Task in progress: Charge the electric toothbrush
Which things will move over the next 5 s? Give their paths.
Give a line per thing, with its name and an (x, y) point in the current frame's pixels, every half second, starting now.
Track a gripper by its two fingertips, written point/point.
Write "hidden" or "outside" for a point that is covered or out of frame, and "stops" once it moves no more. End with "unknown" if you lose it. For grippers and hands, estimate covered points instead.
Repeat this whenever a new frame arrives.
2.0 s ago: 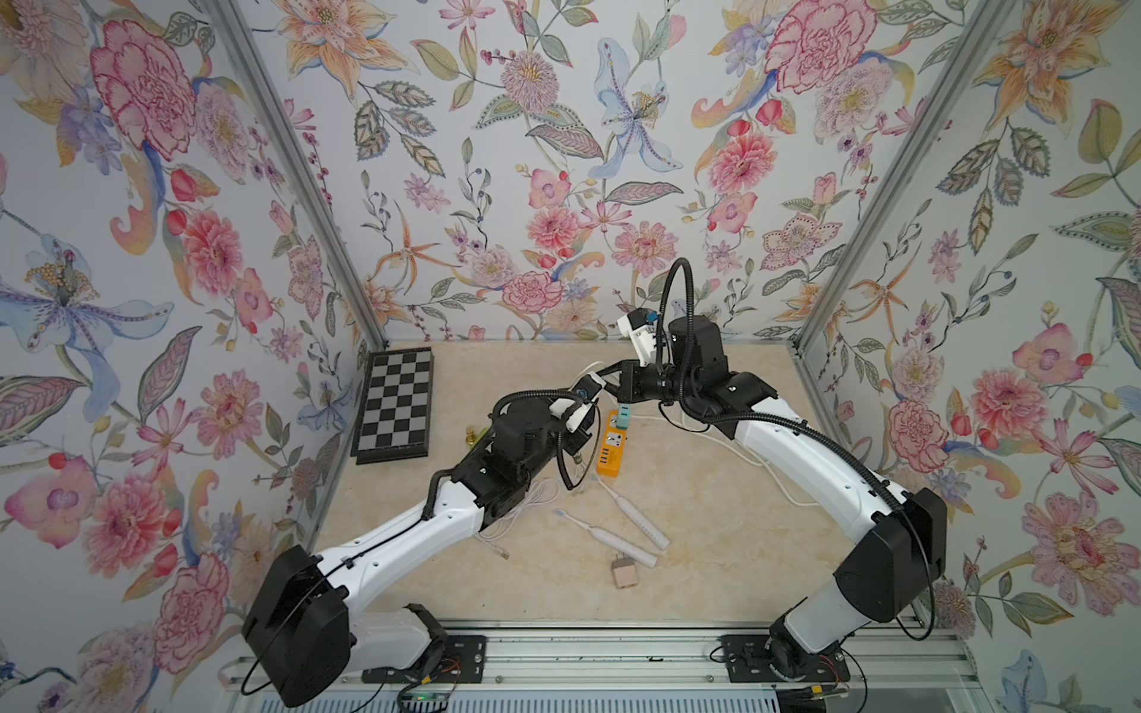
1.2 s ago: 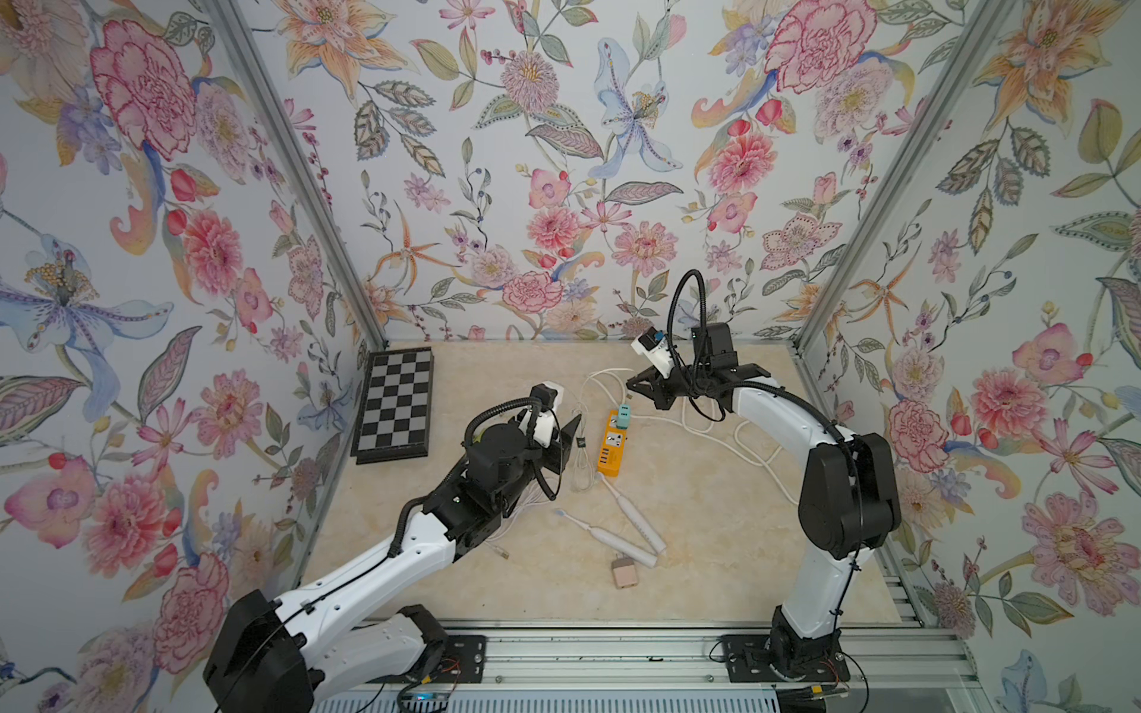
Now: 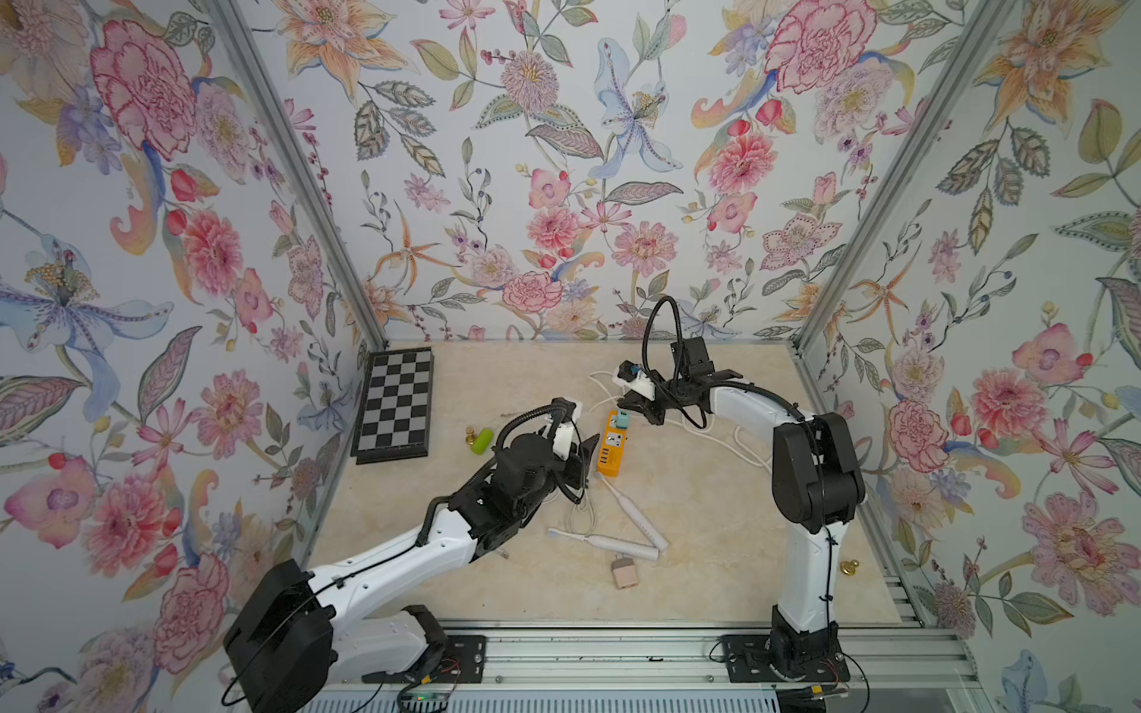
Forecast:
robot's left gripper: (577, 427)/(599, 437) (578, 428)/(599, 438) (580, 429)/(600, 439) (580, 429)/(601, 439) (580, 432)/(601, 442) (578, 433)/(599, 443) (584, 436)/(606, 448) (581, 435)/(612, 450) stops

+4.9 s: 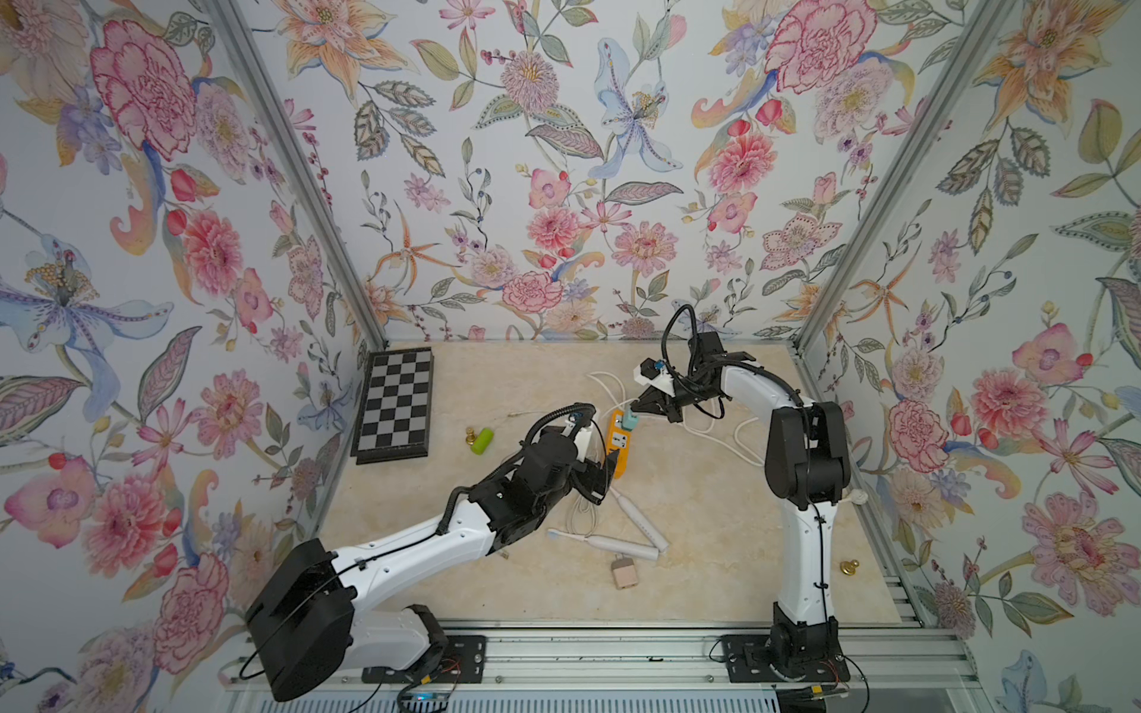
robot's left gripper: (575, 431)/(618, 452) (575, 431)/(618, 453) (567, 426)/(612, 446) (559, 423)/(606, 441) (559, 423)/(605, 441) (559, 423)/(605, 442) (560, 425)/(606, 444) (562, 424)/(608, 444) (564, 422)/(610, 442) (564, 422)/(610, 442) (536, 411)/(586, 423)
robot's right gripper: (632, 409)/(632, 408) (636, 421)/(636, 419) (634, 412)/(635, 404) (621, 406)/(623, 397) (617, 411)/(618, 405) (616, 405)/(616, 402) (620, 408)/(621, 406) (624, 409)/(624, 407) (624, 411)/(624, 409) (626, 414)/(627, 404) (633, 379)/(644, 360)

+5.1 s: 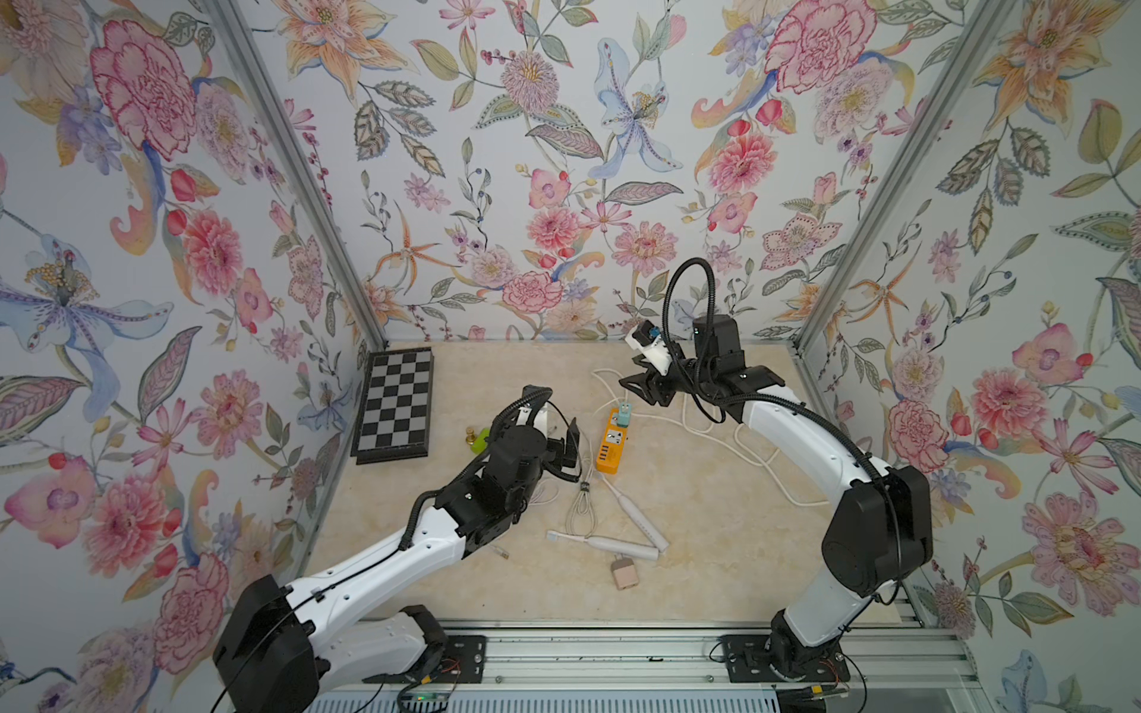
robot's left gripper: (524, 411)/(574, 420) (482, 430)/(531, 429) (477, 440)/(526, 436) (478, 442)/(526, 437) (479, 445)/(527, 440) (479, 446)/(527, 440) (487, 437)/(529, 429) (528, 411)/(559, 400) (551, 392)/(570, 384) (568, 379)/(569, 379) (580, 369)/(582, 369)
robot's right gripper: (620, 382)/(633, 362) (544, 422)/(562, 409) (565, 424)/(583, 416) (573, 433)/(593, 426) (578, 437)/(591, 433) (579, 438)/(580, 438) (580, 438)/(581, 438) (584, 431)/(584, 431) (584, 421)/(584, 420) (585, 426)/(585, 426) (597, 408)/(610, 404)

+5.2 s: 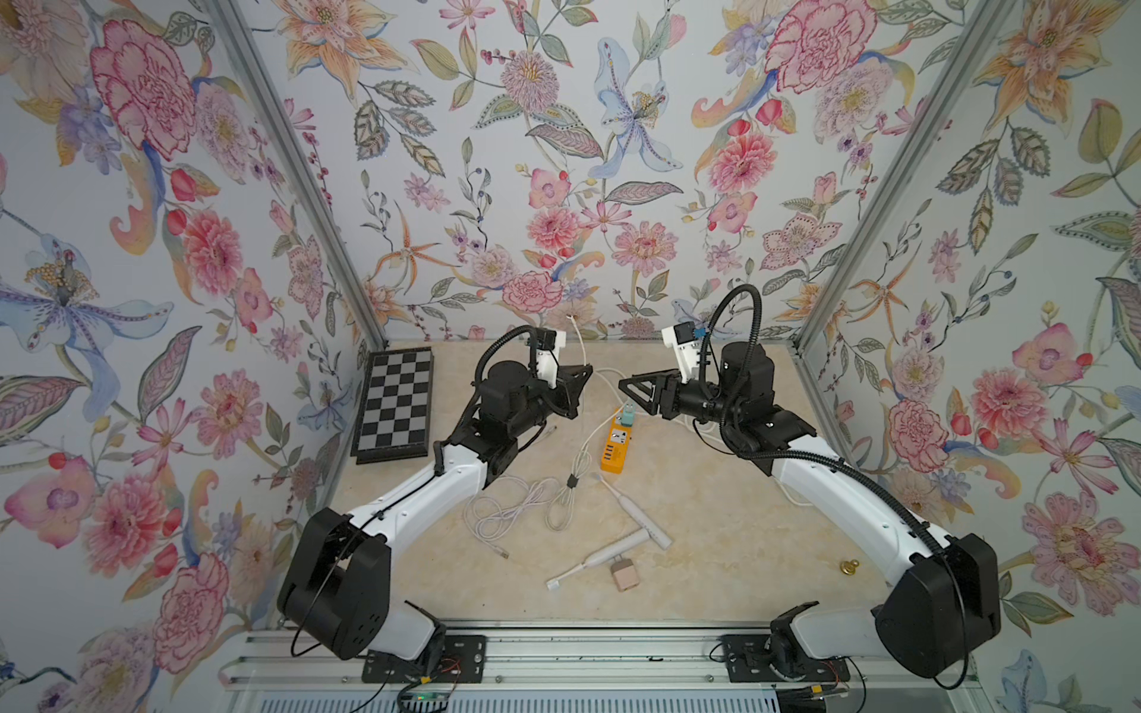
white charging cable: (578, 455) (587, 460) (589, 463) (590, 465) (596, 457) (626, 417) (686, 451) (679, 494) (679, 500) stops
robot's left gripper: (589, 368)/(591, 369) (609, 377)/(611, 377) (611, 382)/(612, 382) (610, 380)/(611, 381) (610, 380)/(611, 381) (564, 371)/(590, 376) (533, 429)/(561, 433) (572, 479)/(600, 490) (619, 487)/(649, 489) (635, 501)/(661, 501) (635, 499)/(661, 499)
robot's right gripper: (619, 384)/(630, 381) (606, 351)/(619, 340) (597, 337)/(608, 329) (594, 326)/(599, 322) (597, 325)/(599, 323) (673, 274)/(675, 273) (695, 321)/(696, 321) (674, 390)/(675, 390) (677, 450)/(678, 450) (696, 459)/(697, 460) (697, 461)/(698, 462)

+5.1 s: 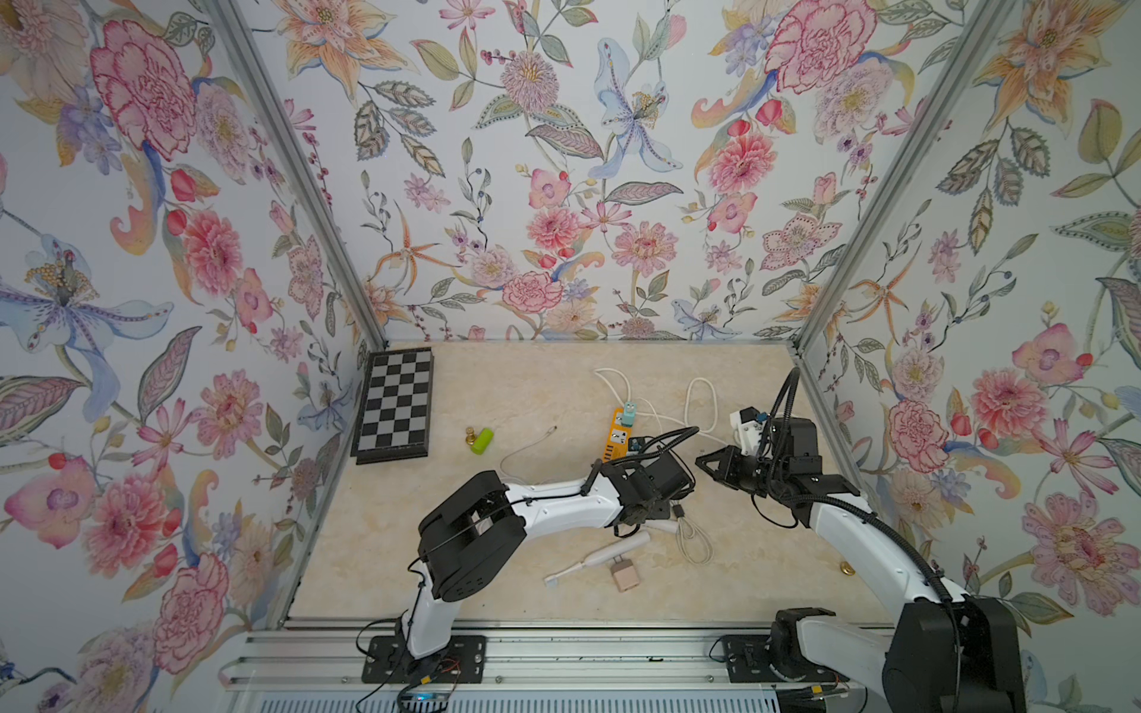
pale pink electric toothbrush: (642, 512) (640, 510) (642, 508) (630, 508) (603, 492) hidden hidden hidden hidden (585, 341) (603, 346)
white electric toothbrush: (601, 556) (601, 556) (601, 556) (596, 559) (574, 563) stops
robot's left gripper: (632, 500)/(661, 499) (625, 517)/(654, 512) (630, 512)/(655, 508) (615, 499)/(631, 495) (587, 474)/(598, 472) (567, 468)/(589, 466) (580, 486)/(600, 483) (585, 488)/(596, 486) (588, 433)/(598, 430) (593, 366)/(601, 364) (611, 372)/(615, 371)
robot's right gripper: (697, 461)/(698, 462) (697, 459)/(699, 460) (699, 459)/(701, 459) (699, 455)/(701, 456) (697, 453)/(698, 454) (683, 458)/(685, 459) (679, 458)/(681, 459) (677, 459)/(678, 460) (661, 449)/(662, 449) (623, 442)/(623, 442) (613, 427)/(613, 427)

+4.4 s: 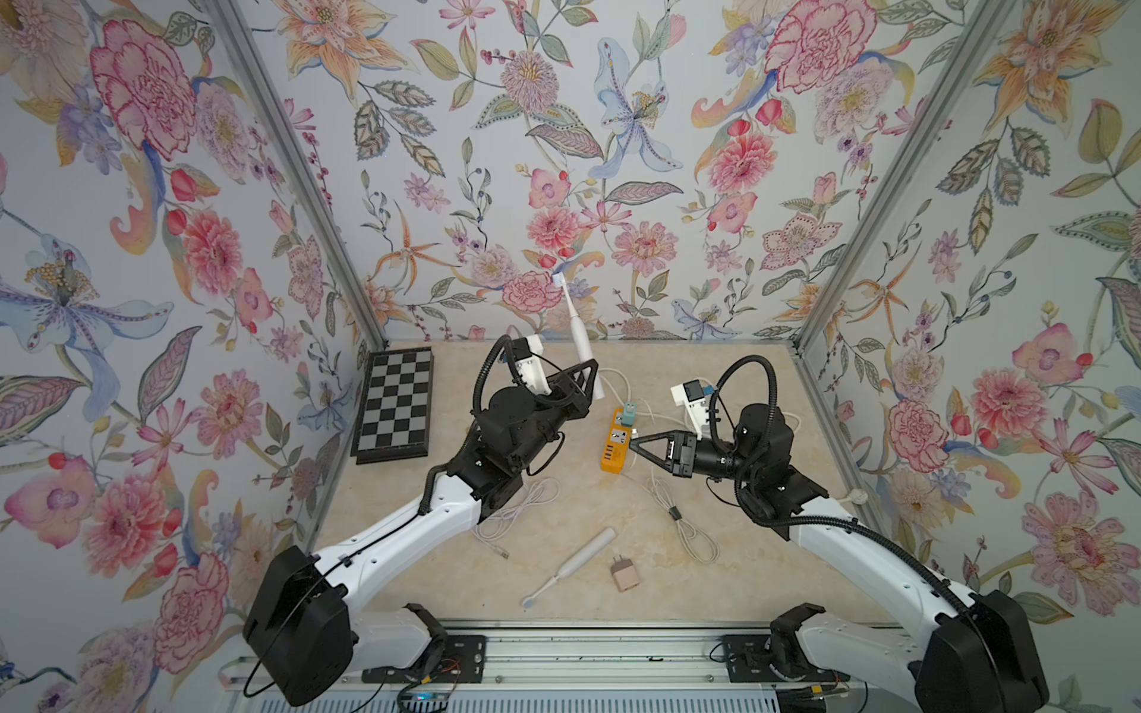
pale pink electric toothbrush: (581, 340) (599, 345) (611, 348) (611, 348) (613, 346) (617, 351) (617, 349) (633, 341) (681, 347) (720, 411) hidden
robot's left gripper: (587, 366)/(595, 363) (608, 370)/(614, 369) (616, 371)/(620, 370) (617, 371)/(620, 370) (620, 370)/(623, 368) (622, 375)/(626, 374) (626, 380)/(630, 380) (635, 373)/(640, 375) (680, 373)/(690, 376) (699, 430)/(708, 436) (724, 494)/(731, 503)
robot's right gripper: (631, 444)/(631, 444) (614, 429)/(614, 428) (618, 423)/(617, 423) (621, 420)/(620, 420) (620, 419)/(619, 419) (623, 423)/(622, 423) (625, 426)/(624, 425) (635, 418)/(634, 418) (678, 435)/(685, 434) (741, 447)/(771, 462) (756, 424)/(785, 453)

